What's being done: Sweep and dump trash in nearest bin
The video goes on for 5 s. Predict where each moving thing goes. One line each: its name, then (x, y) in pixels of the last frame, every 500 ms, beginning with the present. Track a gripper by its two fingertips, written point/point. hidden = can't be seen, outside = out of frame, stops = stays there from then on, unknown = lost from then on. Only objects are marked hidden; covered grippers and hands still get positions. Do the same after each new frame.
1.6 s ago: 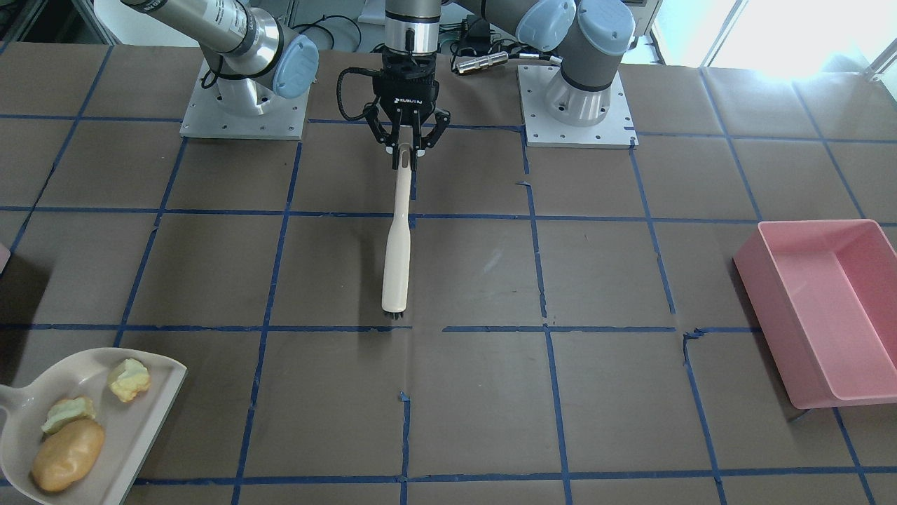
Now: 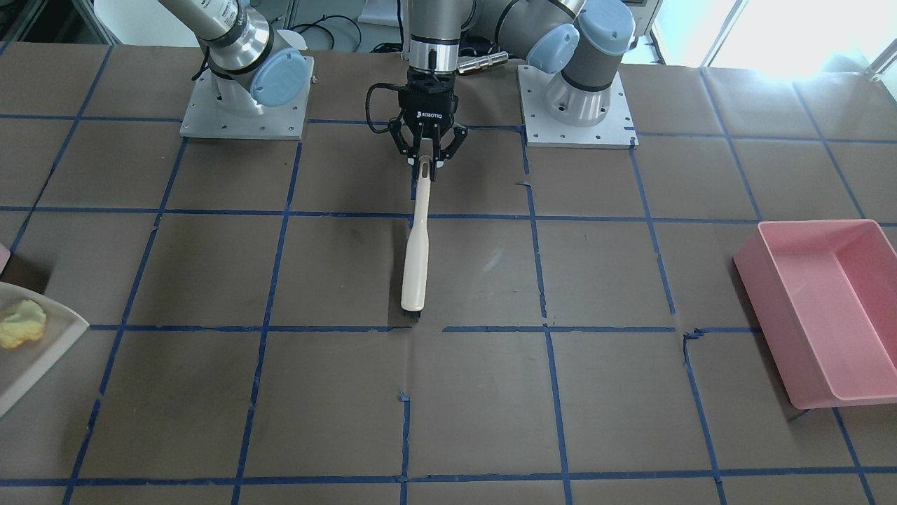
robot's left gripper: (431, 180)/(417, 179) (432, 180)/(418, 178) (431, 179)/(416, 178) (427, 180)/(413, 179) (428, 181)/(414, 179) (426, 179)/(412, 177) (427, 179)/(413, 177) (431, 179)/(410, 176) (433, 179)/(408, 176) (444, 174)/(398, 169) (464, 170)/(410, 164)

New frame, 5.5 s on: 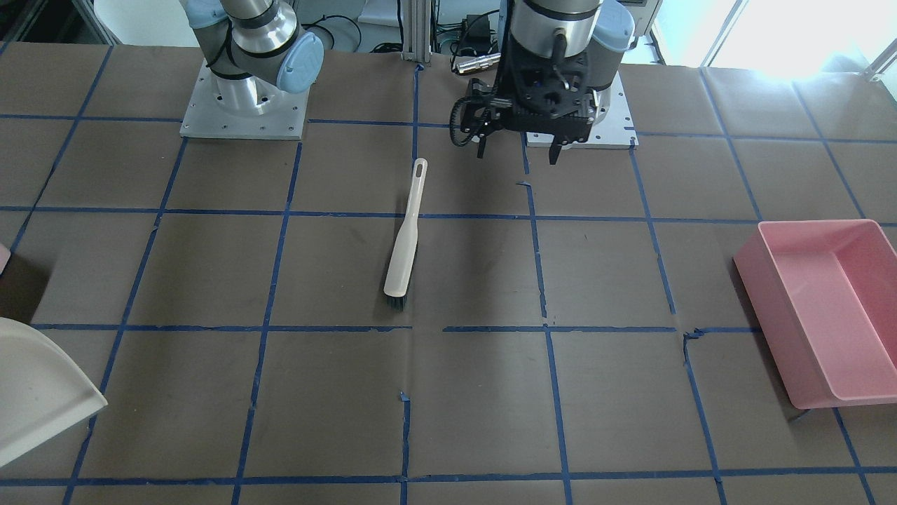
white dustpan: (21, 389) (138, 410) (254, 431) (350, 438) (404, 432) (423, 429) (421, 429) stops
robot's left gripper: (546, 160)/(481, 154) (610, 156)/(538, 152) (612, 160)/(540, 155) (611, 160)/(540, 156) (612, 160)/(541, 155) stops
robot's right gripper: outside (45, 304)/(12, 315) (234, 328)/(207, 334) (354, 332)/(331, 337) (390, 328)/(368, 333) (408, 332)/(387, 337) (407, 331)/(377, 338) (400, 331)/(343, 342) (313, 301)/(245, 315) (261, 202)/(186, 211) (265, 180)/(192, 186)

